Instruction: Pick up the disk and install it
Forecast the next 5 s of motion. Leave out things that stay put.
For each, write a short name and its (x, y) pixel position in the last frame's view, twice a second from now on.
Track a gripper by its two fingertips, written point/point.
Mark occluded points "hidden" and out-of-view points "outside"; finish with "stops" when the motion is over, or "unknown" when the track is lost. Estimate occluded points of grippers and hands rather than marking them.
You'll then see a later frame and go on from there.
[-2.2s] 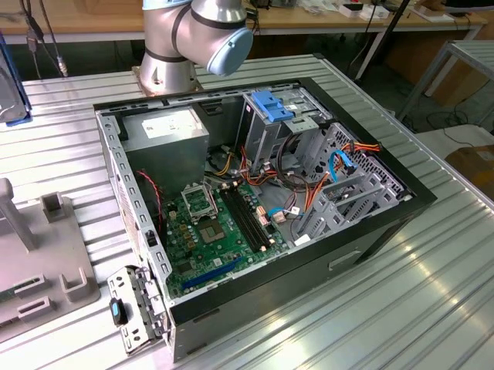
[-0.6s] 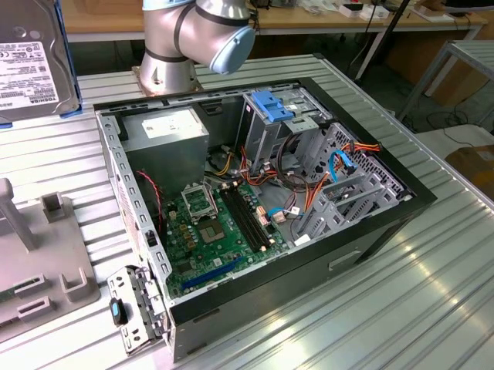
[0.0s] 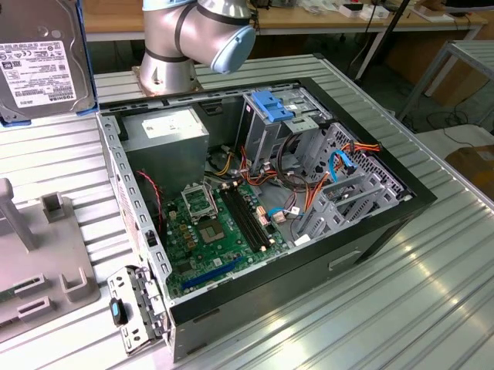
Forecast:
hard disk in blue caddy: (31, 48) (37, 47) (44, 47) (51, 46) (58, 46) (67, 45) (76, 44) (84, 44) (90, 43) (99, 43) (113, 42)
gripper: outside outside/(2, 19) (1, 6)/(5, 19) (16, 6)/(20, 18) (26, 6)/(31, 18) (35, 6)/(40, 17) (46, 5)/(51, 17) (55, 5)/(61, 17) (61, 5)/(67, 16) (67, 5)/(74, 16) (84, 5)/(91, 16)

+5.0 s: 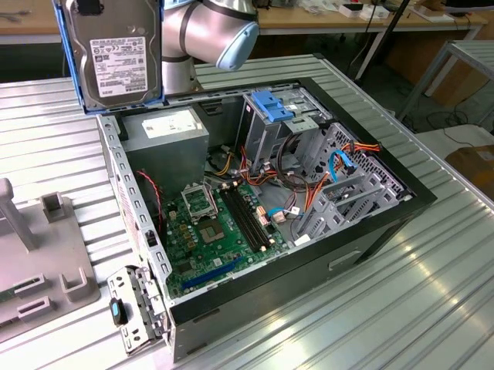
hard disk in blue caddy: (113, 42) (130, 41) (144, 40) (153, 39) (160, 38) (163, 38) (165, 38) (167, 38) (169, 39) stops
gripper: (84, 5)/(91, 16) (106, 4)/(114, 15) (122, 4)/(129, 15) (130, 4)/(139, 14) (140, 4)/(148, 14) (145, 4)/(154, 14) (146, 4)/(154, 14) (146, 4)/(155, 14) (147, 4)/(156, 14) stops

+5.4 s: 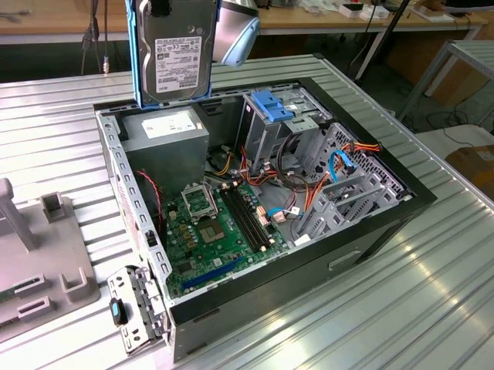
hard disk in blue caddy: (174, 40) (175, 40) (177, 40) (179, 40) (180, 40) (181, 40) (182, 40) (184, 40) (184, 40) (186, 42) (189, 46)
gripper: (152, 6)/(161, 16) (155, 6)/(164, 16) (157, 6)/(166, 16) (158, 6)/(167, 16) (160, 6)/(169, 16) (161, 6)/(170, 16) (162, 6)/(171, 16) (164, 6)/(173, 16) (164, 6)/(173, 16) (165, 7)/(174, 17) (168, 11)/(177, 22)

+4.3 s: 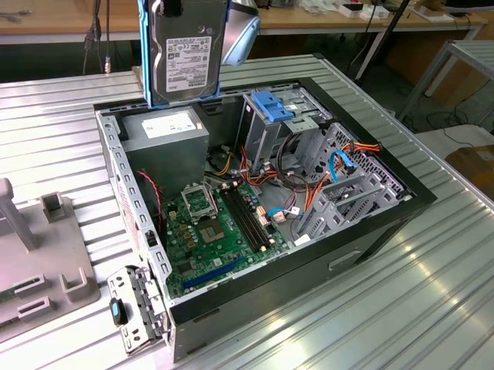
hard disk in blue caddy: (184, 40) (188, 44) (191, 50) (195, 55) (198, 58) (200, 61) (201, 62) (203, 65) (208, 72) (212, 78) (216, 83)
gripper: (164, 6)/(173, 16) (166, 9)/(175, 19) (171, 16)/(181, 26) (175, 20)/(185, 31) (177, 23)/(188, 35) (179, 25)/(189, 37) (181, 27)/(191, 39) (183, 30)/(193, 42) (187, 35)/(198, 47) (191, 41)/(203, 54) (194, 45)/(206, 58)

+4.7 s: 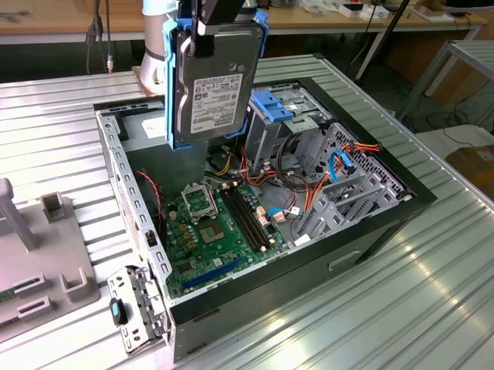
hard disk in blue caddy: (213, 79) (218, 86) (223, 92) (229, 101) (235, 108) (244, 106) (247, 106) (249, 105) (254, 105) (262, 103) (267, 103)
gripper: (193, 43)/(204, 55) (197, 48)/(209, 61) (203, 56)/(215, 70) (209, 64)/(222, 78) (214, 70)/(227, 85) (227, 68)/(241, 83) (228, 68)/(242, 83) (228, 68)/(242, 83) (239, 67)/(253, 81) (250, 66)/(264, 80) (251, 66)/(265, 80)

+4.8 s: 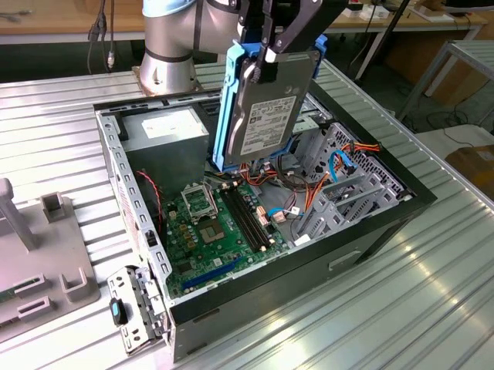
hard disk in blue caddy: (267, 103) (268, 103) (268, 103) (270, 104) (272, 107) (275, 109) (277, 111) (281, 111) (285, 112) stops
gripper: (251, 66)/(265, 80) (251, 66)/(266, 80) (252, 65)/(266, 80) (252, 65)/(266, 80) (253, 66)/(267, 80) (257, 70)/(271, 84) (261, 75)/(276, 90) (262, 76)/(277, 91) (270, 75)/(285, 89) stops

